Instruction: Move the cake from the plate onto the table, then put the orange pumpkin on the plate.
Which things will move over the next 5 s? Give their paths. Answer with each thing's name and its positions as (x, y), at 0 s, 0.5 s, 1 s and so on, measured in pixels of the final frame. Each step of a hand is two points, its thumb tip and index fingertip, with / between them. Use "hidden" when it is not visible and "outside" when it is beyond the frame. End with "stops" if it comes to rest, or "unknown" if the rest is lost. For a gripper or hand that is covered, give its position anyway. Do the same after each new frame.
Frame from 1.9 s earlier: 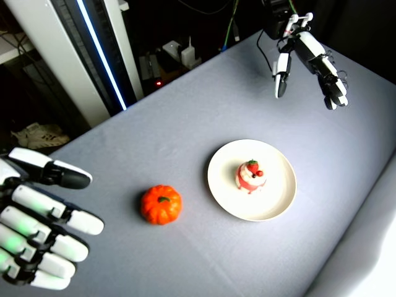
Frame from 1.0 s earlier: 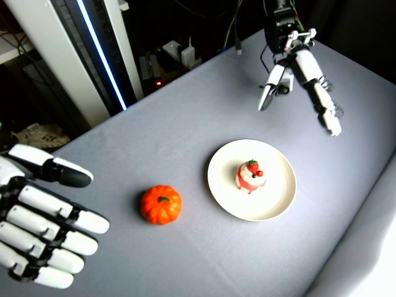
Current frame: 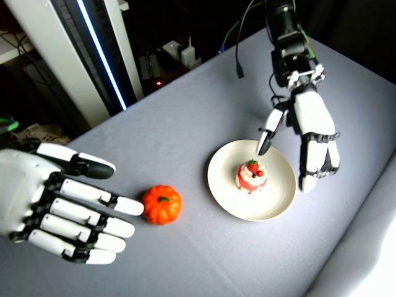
left robot hand: (114, 170)/(142, 209) (112, 174)/(139, 215) (114, 171)/(142, 214) (113, 167)/(140, 215) (114, 168)/(141, 214) (116, 170)/(145, 213) (120, 173)/(152, 210) (124, 174)/(159, 205) (126, 172)/(161, 203) (127, 171)/(162, 202) (129, 168)/(164, 199)
right robot hand: (259, 154)/(305, 191) (240, 138)/(291, 177) (230, 130)/(293, 161) (230, 143)/(292, 180) (233, 134)/(297, 176) (248, 129)/(295, 174) (274, 134)/(286, 176) (284, 144)/(285, 179) (261, 153)/(265, 197) (253, 159)/(260, 207) (263, 164)/(267, 207)

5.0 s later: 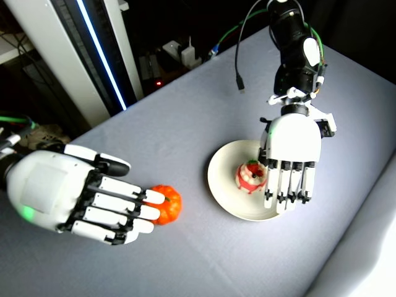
small strawberry cake: (251, 176) (243, 184) (241, 185) (241, 188) (248, 175) (259, 158) (283, 133) (291, 111) (290, 111) stops
left robot hand: (129, 168)/(164, 199) (129, 167)/(163, 199) (130, 168)/(165, 199) (132, 162)/(165, 199) (131, 165)/(165, 199) (129, 166)/(163, 201) (127, 164)/(160, 202) (127, 165)/(159, 203) (126, 165)/(158, 202) (124, 166)/(156, 202) (128, 168)/(164, 204)
right robot hand: (263, 164)/(267, 207) (249, 168)/(256, 215) (242, 169)/(249, 211) (237, 174)/(242, 213) (242, 166)/(248, 199) (252, 152)/(262, 179) (276, 127)/(295, 153) (282, 108)/(301, 126) (274, 103)/(299, 126) (267, 98)/(297, 127) (274, 83)/(311, 105)

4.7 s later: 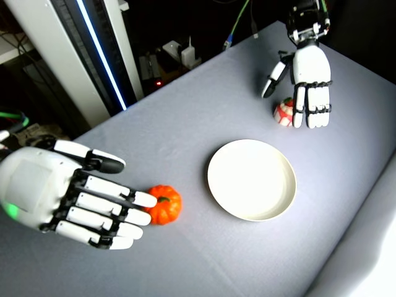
orange pumpkin: (161, 205) (161, 205) (161, 205) (161, 206) (159, 205) (167, 190) (182, 167) (207, 166) (233, 164) (239, 164) (240, 165)
left robot hand: (124, 166)/(156, 202) (130, 169)/(169, 205) (137, 173)/(182, 208) (147, 181)/(193, 214) (151, 184)/(189, 215) (159, 170)/(192, 191) (172, 150)/(205, 152) (198, 148)/(231, 148) (227, 145)/(260, 146) (234, 146)/(266, 148) (235, 148)/(266, 151)
right robot hand: (264, 97)/(296, 127) (281, 73)/(321, 91) (299, 50)/(345, 55) (304, 44)/(353, 43) (303, 46)/(348, 47) (301, 50)/(337, 55) (297, 56)/(322, 66) (293, 63)/(321, 70) (288, 68)/(327, 74) (286, 70)/(327, 75) (286, 71)/(325, 75)

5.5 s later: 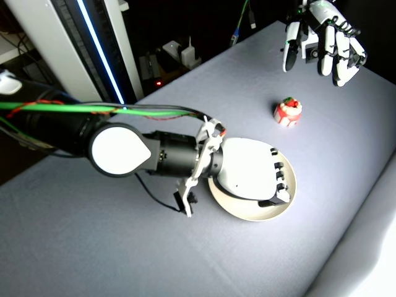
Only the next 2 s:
left robot hand: (242, 157)/(269, 162) (249, 158)/(283, 162) (256, 160)/(297, 161) (244, 159)/(289, 160) (226, 165)/(272, 168)

